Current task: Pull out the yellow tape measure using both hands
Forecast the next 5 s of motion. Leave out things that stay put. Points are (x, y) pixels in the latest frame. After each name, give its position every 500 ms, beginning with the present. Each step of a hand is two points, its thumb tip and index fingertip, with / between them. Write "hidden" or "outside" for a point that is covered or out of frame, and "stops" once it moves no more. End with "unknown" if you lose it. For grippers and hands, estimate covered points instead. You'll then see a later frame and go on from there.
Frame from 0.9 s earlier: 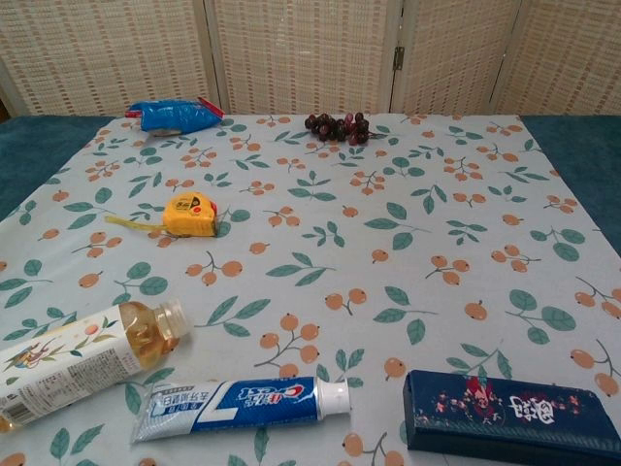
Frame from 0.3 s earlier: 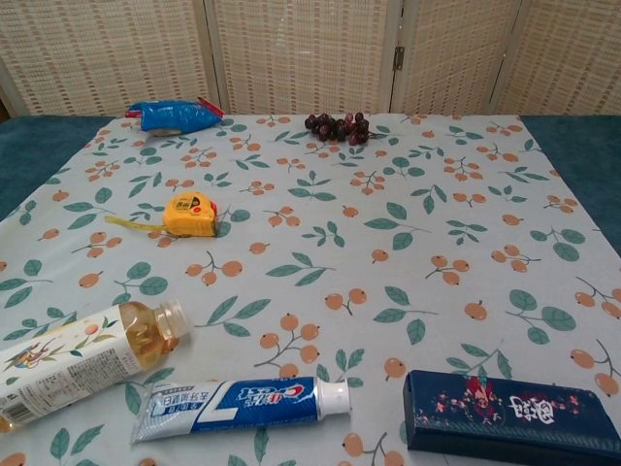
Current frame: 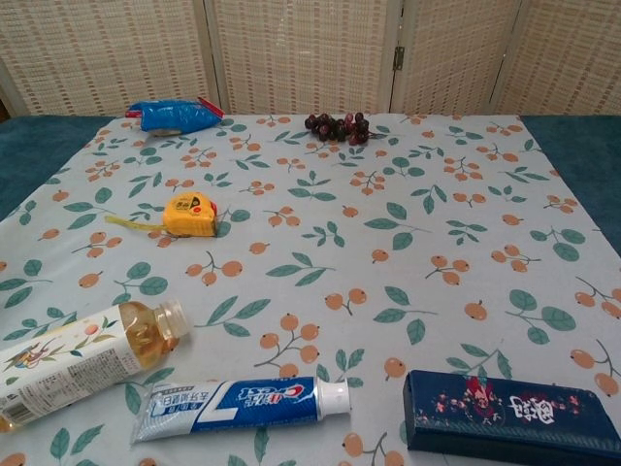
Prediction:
yellow tape measure: (190, 215) (190, 215) (190, 215) (190, 215) (191, 215) (198, 208) (230, 178) (287, 128) (316, 114) (326, 118) (330, 120)
left robot hand: outside (75, 203)/(114, 124) (149, 226)/(180, 161) (168, 232)/(193, 181) (181, 236)/(200, 192) (190, 230)/(206, 186) (225, 203)/(236, 155) (283, 158)/(285, 102) (312, 146)/(310, 87) (322, 150)/(320, 92) (326, 152)/(323, 94)
right robot hand: outside outside outside outside outside outside outside (495, 111)/(472, 9) (390, 114)/(372, 10) (368, 122)/(349, 20) (358, 121)/(341, 24)

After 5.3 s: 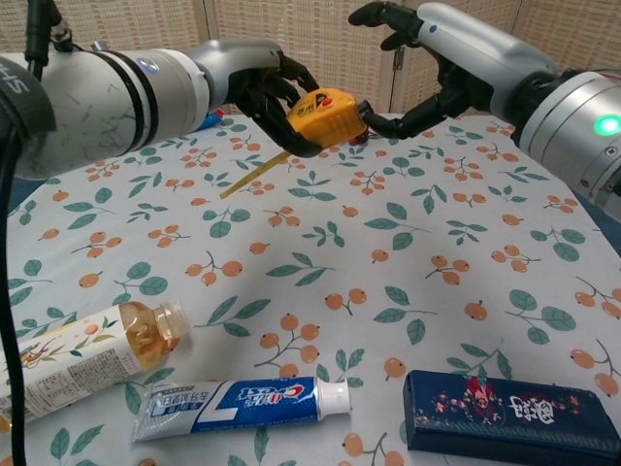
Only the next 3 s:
yellow tape measure: (326, 117) (324, 116) (319, 114) (301, 123) (255, 153) (203, 177) (181, 180)
left robot hand: (321, 149)/(318, 91) (319, 148)/(316, 90) (314, 146)/(311, 87) (297, 154)/(297, 96) (250, 181)/(256, 128) (199, 202)/(208, 153) (178, 204)/(187, 156)
right robot hand: (363, 114)/(349, 20) (366, 104)/(351, 54) (368, 91)/(355, 75) (382, 82)/(370, 84) (430, 70)/(417, 73) (474, 55)/(459, 59) outside

